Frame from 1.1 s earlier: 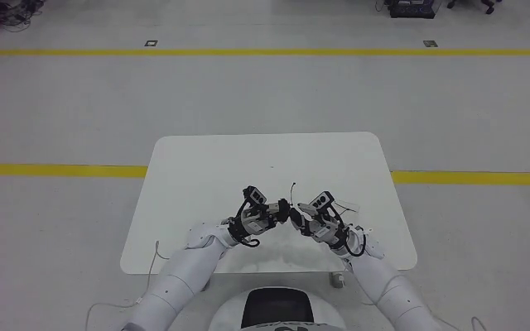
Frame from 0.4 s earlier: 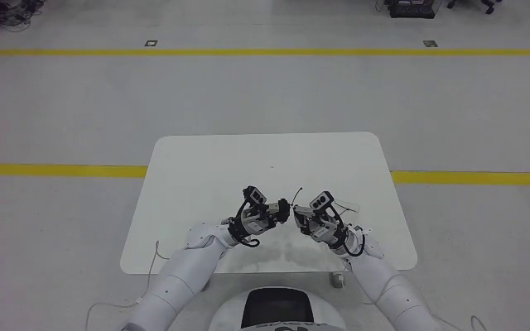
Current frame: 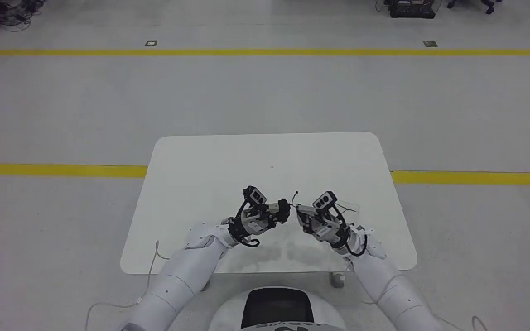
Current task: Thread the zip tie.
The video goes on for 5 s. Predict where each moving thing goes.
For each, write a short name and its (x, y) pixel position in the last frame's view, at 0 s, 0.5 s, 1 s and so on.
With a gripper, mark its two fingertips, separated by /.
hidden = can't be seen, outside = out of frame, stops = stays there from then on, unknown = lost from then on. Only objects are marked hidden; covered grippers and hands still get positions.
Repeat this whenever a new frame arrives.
robot's right gripper: (296, 206)/(296, 207) (302, 204)/(302, 204) (306, 202)/(305, 202) (308, 201)/(307, 201) (309, 201)/(308, 201) (310, 200)/(310, 200) (313, 199)/(312, 199) (315, 198)/(314, 198) (319, 196)/(318, 196) (323, 194)/(322, 195) (341, 189)/(341, 189)

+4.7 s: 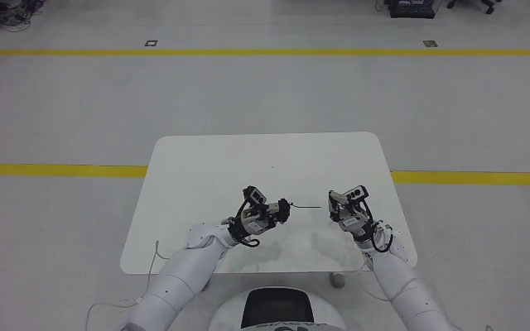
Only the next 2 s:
robot's right gripper: (329, 192)/(329, 192) (346, 187)/(332, 194) (379, 180)/(333, 198) (379, 177)/(335, 195) (383, 177)/(337, 194)

